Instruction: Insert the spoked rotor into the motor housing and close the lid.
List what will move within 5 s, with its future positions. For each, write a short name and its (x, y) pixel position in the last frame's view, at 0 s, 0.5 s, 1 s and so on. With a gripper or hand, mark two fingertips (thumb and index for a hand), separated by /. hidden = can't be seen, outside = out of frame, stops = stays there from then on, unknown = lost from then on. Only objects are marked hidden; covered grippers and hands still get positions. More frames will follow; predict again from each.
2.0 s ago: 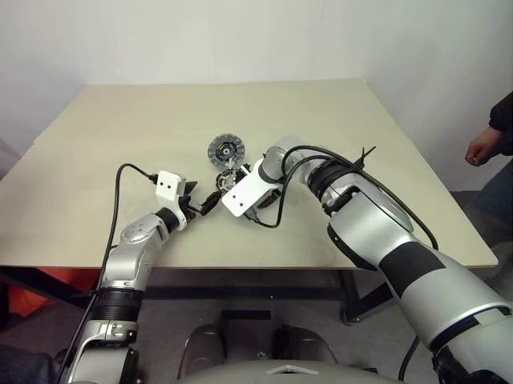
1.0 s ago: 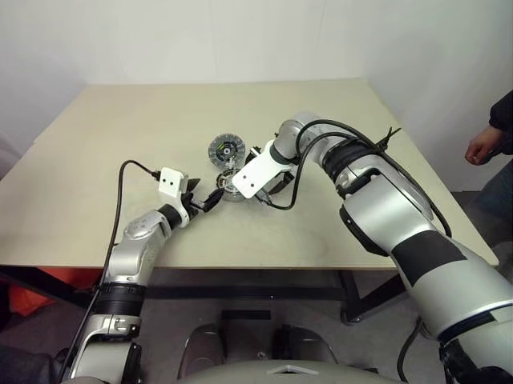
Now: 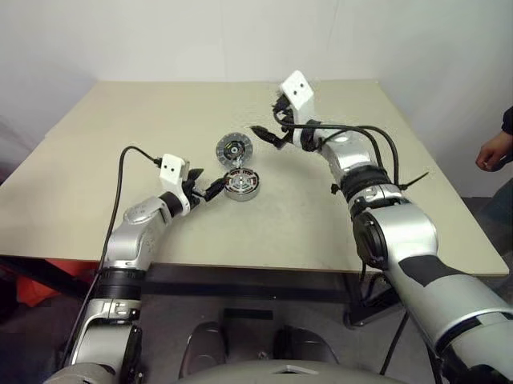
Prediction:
round metal motor housing: (240, 184) (240, 184) (240, 184) (246, 184) (252, 184) (257, 183) stops
silver spoked rotor: (240, 180) (240, 180) (240, 180) (246, 180) (252, 180) (257, 180) stops
round gray motor lid: (234, 150) (234, 150) (234, 150) (240, 149) (246, 149) (252, 148) stops
left gripper: (227, 178)/(204, 169) (238, 182)/(217, 166) (229, 168)/(220, 148) (238, 178)/(249, 156) (220, 198)/(238, 163) (222, 194)/(240, 158) (228, 193)/(250, 161) (238, 198)/(265, 168) (230, 202)/(256, 171) (233, 201)/(257, 171) (237, 200)/(258, 174)
right gripper: (250, 127)/(272, 109) (263, 145)/(287, 130) (261, 146)/(284, 130) (260, 148)/(283, 133) (321, 90)/(354, 77) (290, 92)/(319, 77) (291, 90)/(321, 74) (292, 92)/(321, 77) (294, 92)/(325, 77) stops
human hand: (487, 169)/(481, 167) (486, 169)/(479, 167) (488, 169)/(482, 167) (499, 174)/(491, 171) (508, 179)/(501, 176) (511, 183)/(508, 179) stops

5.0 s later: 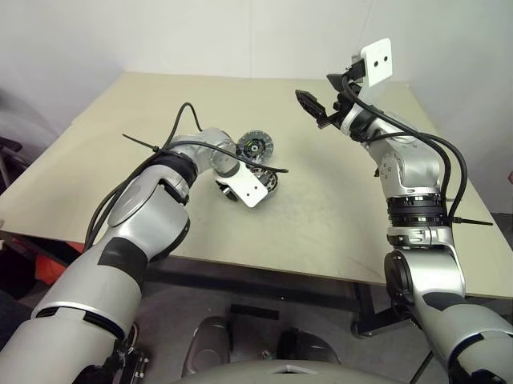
round metal motor housing: (260, 183) (260, 183) (259, 184) (263, 190) (263, 197) (251, 198) (245, 194) (248, 185) (260, 172) (263, 159) (253, 168)
silver spoked rotor: (260, 179) (260, 179) (259, 179) (263, 186) (263, 194) (251, 194) (245, 191) (246, 182) (258, 169) (260, 158) (251, 166)
round gray motor lid: (255, 147) (255, 147) (255, 148) (264, 153) (270, 160) (261, 161) (258, 160) (252, 151) (242, 143) (230, 154) (221, 164)
left gripper: (237, 200)/(258, 174) (243, 196)/(256, 178) (250, 186)/(255, 179) (256, 190)/(260, 183) (258, 194)/(262, 187) (247, 194)/(250, 187) (243, 191)/(244, 183) (244, 184)/(245, 177) (256, 178)/(258, 171) (262, 168)/(259, 161) (255, 173)/(249, 168)
right gripper: (295, 90)/(326, 75) (296, 89)/(327, 74) (298, 88)/(329, 73) (297, 88)/(329, 73) (297, 90)/(328, 73) (298, 93)/(329, 77) (301, 101)/(332, 85) (303, 103)/(334, 87) (300, 104)/(331, 88) stops

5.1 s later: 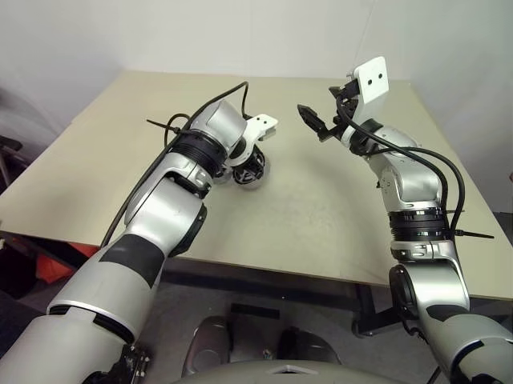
round metal motor housing: (251, 170) (246, 178) (246, 180) stops
silver spoked rotor: (248, 168) (245, 175) stops
round gray motor lid: (219, 166) (216, 165) (219, 160) (218, 160) (221, 160) (221, 161) (225, 160) (230, 158) (235, 158) (238, 163) (242, 169)
left gripper: (253, 175)/(247, 170) (252, 179)/(244, 176) (275, 140)/(268, 136) (260, 100)/(255, 97) (190, 134)/(186, 132) (175, 144)/(171, 142) (204, 145)/(200, 142) (232, 145)/(228, 143) (247, 142)/(243, 139) (251, 150)/(246, 147) (255, 158)/(250, 155)
right gripper: (297, 105)/(329, 88) (297, 105)/(329, 88) (301, 108)/(333, 92) (310, 123)/(341, 110) (313, 149)/(341, 137) (308, 168)/(332, 154) (310, 176)/(333, 162) (312, 171)/(336, 157) (312, 166)/(338, 153) (312, 162)/(339, 149) (312, 159)/(340, 146)

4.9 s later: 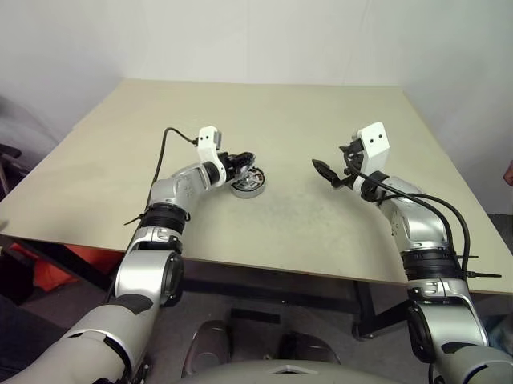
round metal motor housing: (248, 182) (248, 182) (247, 182) (247, 182) (247, 182) (246, 182) (242, 183) (239, 183) stops
round gray motor lid: (241, 167) (247, 176) (247, 176) (247, 176) (247, 176) (246, 176) (242, 176) (239, 177) stops
left gripper: (254, 156)/(249, 153) (258, 165)/(254, 162) (256, 164)/(252, 161) (241, 156)/(236, 154) (248, 160)/(231, 151) (252, 169)/(229, 157) (238, 165)/(215, 157) (215, 167)/(190, 160) (192, 169)/(166, 164) (189, 169)/(162, 165) (187, 170)/(160, 165)
right gripper: (312, 159)/(339, 146) (314, 157)/(342, 145) (317, 155)/(345, 143) (309, 153)/(337, 141) (305, 155)/(332, 142) (301, 159)/(328, 145) (285, 166)/(309, 151) (254, 173)/(276, 157) (224, 179)/(243, 164) (220, 180)/(238, 165) (221, 181)/(236, 167)
human hand: (511, 184)/(507, 181) (511, 183)/(505, 180) (511, 184)/(504, 180) (511, 184)/(507, 181) (511, 183)/(505, 180) (509, 182)/(503, 179) (504, 179)/(498, 176) (499, 178)/(492, 175) (493, 177)/(487, 174) stops

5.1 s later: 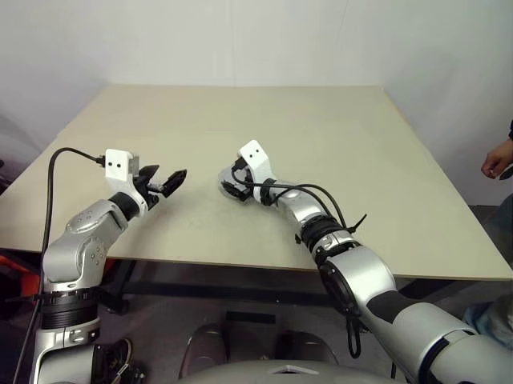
round metal motor housing: (236, 183) (236, 183) (235, 183) (232, 184) (228, 184) (226, 184) (222, 186) (217, 190) (207, 199) (197, 207) (194, 210)
round gray motor lid: (236, 178) (236, 179) (235, 179) (232, 180) (228, 181) (226, 181) (222, 182) (217, 186) (207, 195) (197, 203) (193, 206)
left gripper: (187, 170)/(159, 165) (186, 169)/(159, 165) (187, 171)/(160, 166) (190, 173)/(162, 168) (191, 175)/(165, 171) (195, 178)/(168, 173) (198, 179)/(171, 174) stops
right gripper: (221, 182)/(236, 167) (224, 180)/(236, 169) (223, 182)/(235, 170) (220, 184)/(232, 171) (217, 185)/(228, 172) (215, 186)/(225, 172) (212, 188)/(222, 173) (205, 194)/(217, 176) (198, 204)/(208, 184) (191, 213)/(199, 193) (188, 216)/(196, 195)
human hand: (492, 177)/(486, 174) (491, 177)/(485, 174) (491, 177)/(485, 173) (490, 175)/(483, 172) (486, 172)/(478, 169) (485, 170)/(478, 168) (484, 170)/(477, 168) (483, 170)/(476, 167) (484, 170)/(477, 168) (485, 171)/(478, 168) (488, 173)/(480, 170)

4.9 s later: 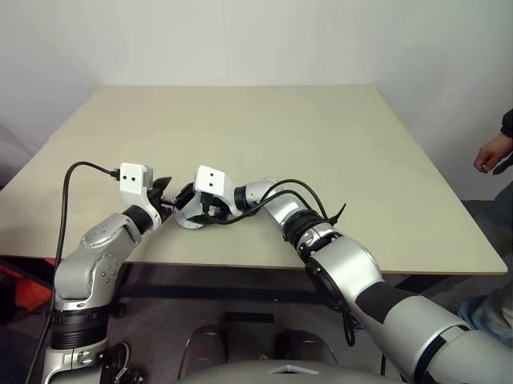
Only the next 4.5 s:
round metal motor housing: (192, 212) (203, 203) (215, 200) (213, 201) (212, 202) (212, 202) (212, 202) (210, 203) stops
round gray motor lid: (191, 208) (202, 198) (214, 194) (212, 195) (212, 196) (211, 197) (211, 197) (209, 198) stops
left gripper: (199, 182)/(172, 177) (199, 181)/(172, 177) (200, 179)/(172, 174) (200, 179)/(172, 174) (200, 179)/(172, 174) (192, 179)/(164, 174) (188, 180)/(160, 175) stops
right gripper: (187, 219)/(193, 198) (193, 203)/(206, 186) (206, 200)/(219, 183) (204, 201)/(217, 184) (204, 202)/(216, 185) (202, 202)/(215, 186) (202, 202)/(215, 186) (201, 205)/(214, 187) (198, 206)/(210, 189) (196, 206)/(208, 189)
human hand: (486, 171)/(479, 169) (495, 178)/(488, 175) (511, 190)/(505, 186) (510, 190)/(503, 186) (508, 189)/(502, 186) (504, 188)/(497, 185) (504, 188)/(497, 185) (505, 187)/(498, 184) (500, 186)/(493, 182) (498, 185)/(491, 182)

